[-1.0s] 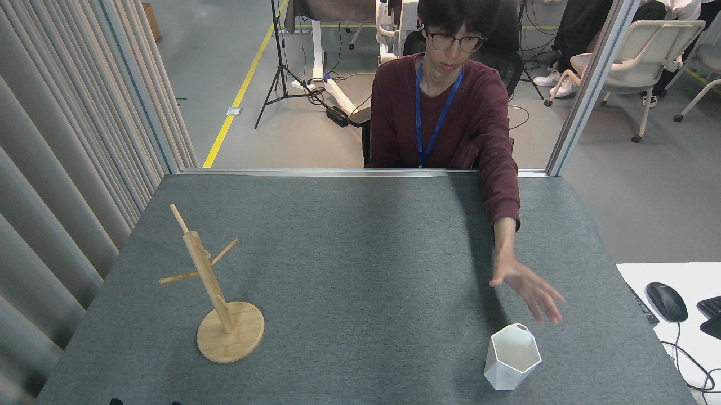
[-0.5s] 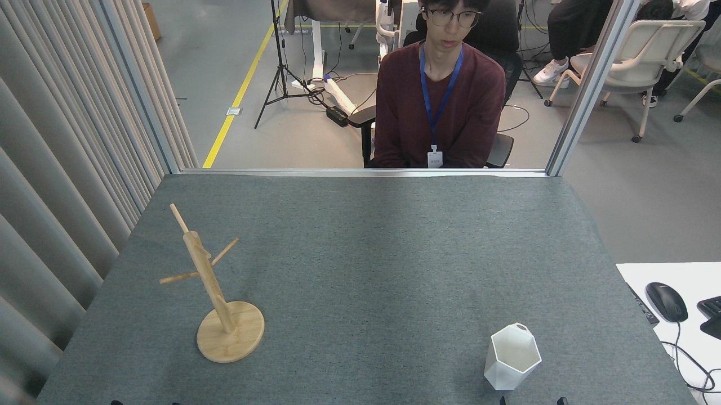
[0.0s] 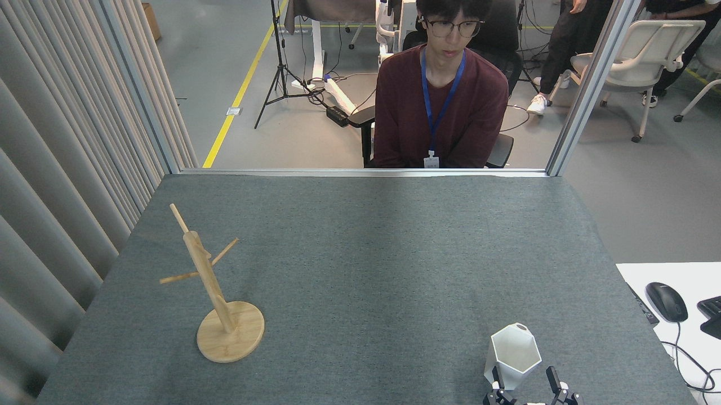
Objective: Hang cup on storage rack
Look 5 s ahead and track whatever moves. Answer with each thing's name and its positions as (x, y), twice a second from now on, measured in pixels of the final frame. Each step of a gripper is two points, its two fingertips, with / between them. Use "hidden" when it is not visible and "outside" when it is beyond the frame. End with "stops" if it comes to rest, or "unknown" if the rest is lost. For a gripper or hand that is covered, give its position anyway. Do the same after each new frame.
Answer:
white hexagonal cup: (513, 357) (516, 351) (515, 344) (437, 320) (385, 322) (359, 337) (360, 353) (349, 358) (344, 358) (336, 356) (262, 351)
robot's left gripper: (118, 404)/(172, 404) (116, 404)/(171, 404) (115, 402)/(170, 402) (242, 352)/(290, 369) (320, 350)/(364, 383) (334, 350)/(378, 385) (334, 348)/(378, 383) (341, 341)/(374, 367) (347, 337)/(368, 353) (347, 342)/(368, 358) (269, 334)/(293, 345)
robot's right gripper: (545, 366)/(496, 368) (538, 352)/(491, 354) (515, 339)/(497, 341) (447, 299)/(427, 304) (386, 312)/(366, 319) (358, 327)/(338, 337) (361, 343)/(340, 354) (347, 350)/(326, 362) (366, 349)/(314, 380) (395, 326)/(334, 353) (546, 377)/(492, 374)

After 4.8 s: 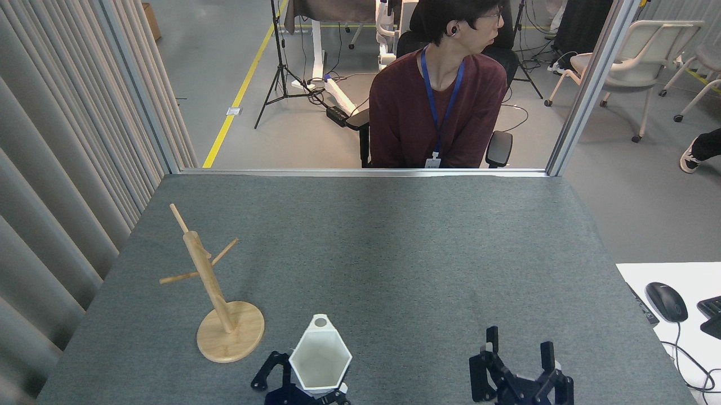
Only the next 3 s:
white hexagonal cup: (320, 356) (147, 341) (161, 319) (174, 304) (186, 303) (193, 305) (193, 305)
robot's left gripper: (325, 339)/(347, 354) (146, 326)/(174, 329) (142, 293)/(170, 298) (166, 287)/(197, 296) (165, 293)/(215, 309) (150, 360)/(204, 371) (136, 396)/(187, 402)
robot's right gripper: (542, 337)/(492, 325) (547, 397)/(492, 398) (546, 396)/(491, 397) (547, 394)/(492, 395) (548, 394)/(493, 395) (547, 393)/(492, 394) (547, 398)/(491, 402)

